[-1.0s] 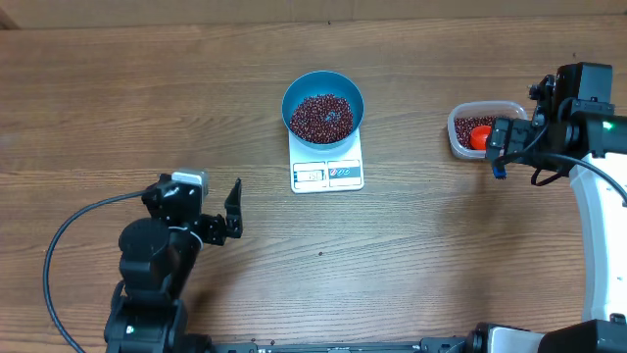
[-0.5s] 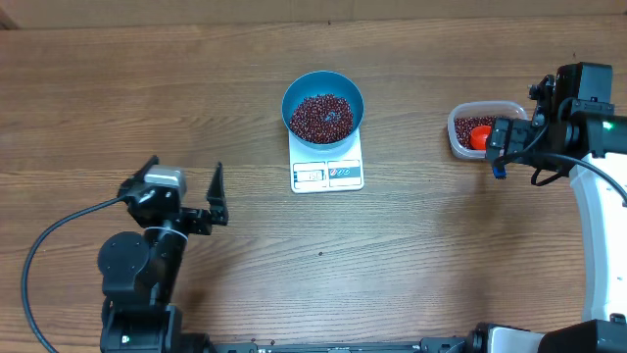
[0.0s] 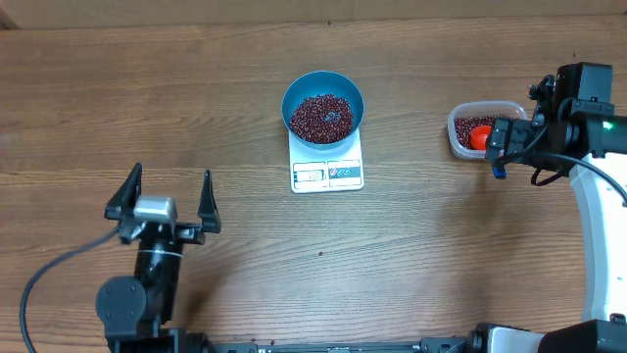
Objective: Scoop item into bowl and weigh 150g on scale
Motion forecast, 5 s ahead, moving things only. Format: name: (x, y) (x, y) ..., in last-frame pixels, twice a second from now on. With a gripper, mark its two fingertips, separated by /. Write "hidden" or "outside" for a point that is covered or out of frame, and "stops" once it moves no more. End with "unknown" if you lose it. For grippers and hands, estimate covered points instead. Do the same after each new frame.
robot's left gripper: (143, 166)/(207, 172) (145, 179)/(209, 184) (139, 192)/(203, 193) (144, 200)/(202, 197) (150, 208)/(205, 206) stops
robot's right gripper: (491, 144)/(545, 154) (491, 144)/(545, 154) (491, 144)/(545, 154) (491, 144)/(545, 154) (491, 144)/(545, 154) (491, 144)/(545, 154) (491, 144)/(545, 154) (491, 144)/(545, 154) (491, 142)/(546, 152) (497, 111)/(553, 120) (495, 97)/(553, 101)

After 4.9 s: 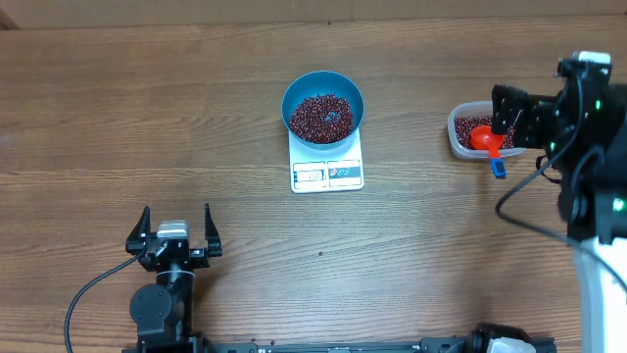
robot's right gripper: (497, 92)/(555, 97) (493, 132)/(552, 131) (481, 169)/(540, 164) (473, 188)/(529, 185) (461, 196)/(512, 194) (460, 196)/(513, 194) (460, 196)/(513, 194) (464, 195)/(515, 196) (468, 193)/(518, 197) stops

